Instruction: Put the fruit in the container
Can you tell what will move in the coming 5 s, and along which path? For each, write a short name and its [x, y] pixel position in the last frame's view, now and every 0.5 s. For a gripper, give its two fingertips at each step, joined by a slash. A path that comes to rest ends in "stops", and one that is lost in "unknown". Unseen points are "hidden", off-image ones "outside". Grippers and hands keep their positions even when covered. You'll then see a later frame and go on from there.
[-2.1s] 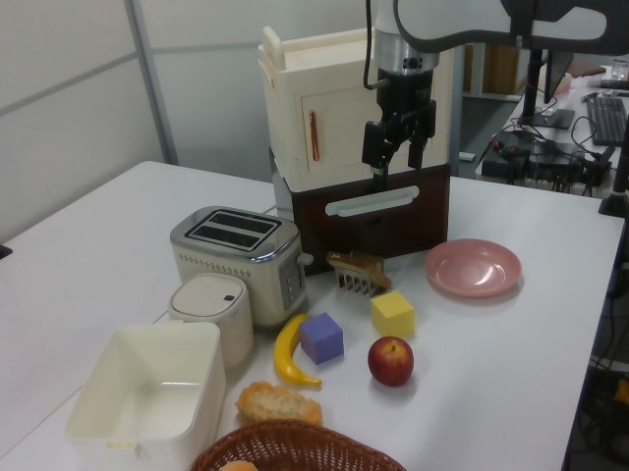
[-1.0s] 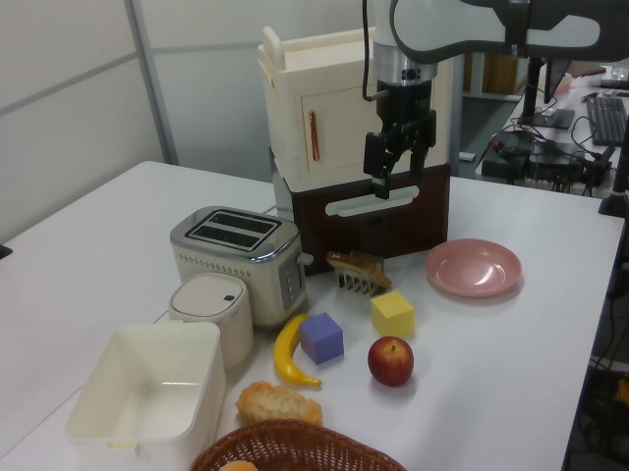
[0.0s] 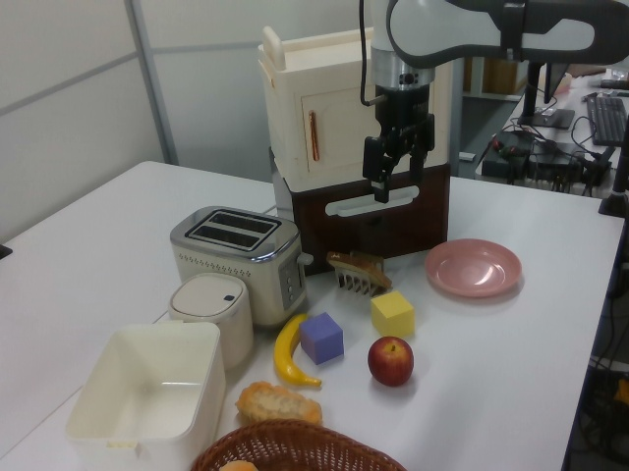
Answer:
gripper: [415, 182]/[383, 201] [418, 195]/[386, 216] [413, 213]/[382, 234] [407, 247]/[374, 269] [410, 269]/[378, 293] [407, 301]/[379, 328] [409, 311]/[382, 340] [398, 330]/[373, 360] stops

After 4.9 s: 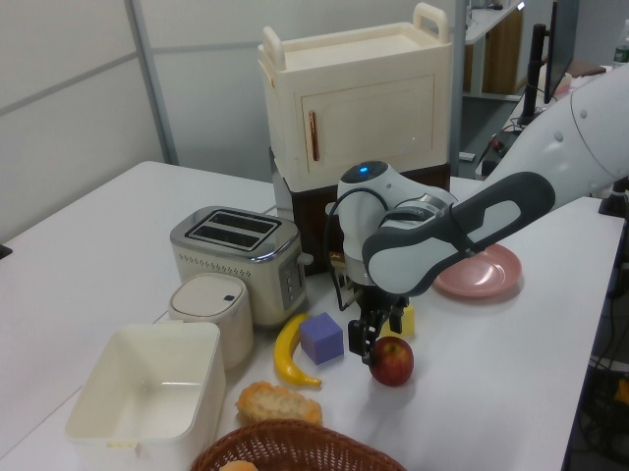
red apple: [390, 361] [390, 361] [390, 361] [392, 361] [395, 359] [396, 358] [355, 295] [284, 282] [245, 287] [208, 299] [187, 314]
gripper: [396, 333]/[370, 363] [393, 330]/[367, 359] [393, 323]/[367, 353] [404, 333]/[378, 364] [410, 341]/[385, 371] [408, 343]/[387, 368] [372, 287]/[348, 310] [301, 265]/[271, 285] [255, 275]/[222, 296] [228, 287]/[194, 309] [205, 304]/[170, 329]

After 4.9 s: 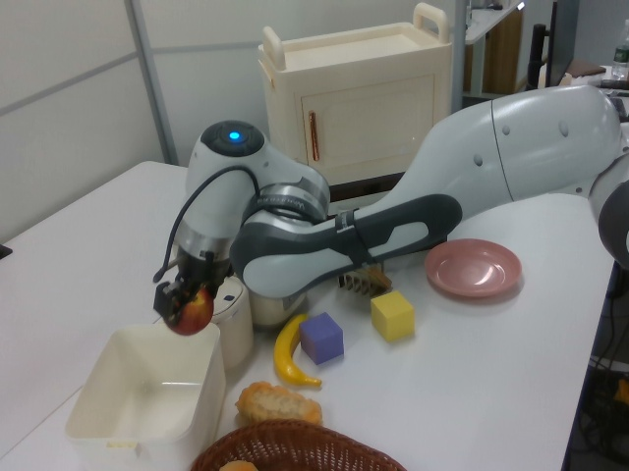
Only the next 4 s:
red apple: [188, 309] [184, 342] [185, 354] [188, 359] [147, 410] [123, 440] stops
gripper: [208, 297]/[173, 321] [201, 330]/[167, 358] [203, 337]/[169, 366] [205, 342]/[173, 372] [211, 341]/[173, 377] [209, 326]/[169, 360] [303, 219]/[265, 248] [392, 170]/[353, 193] [407, 177]/[369, 197]

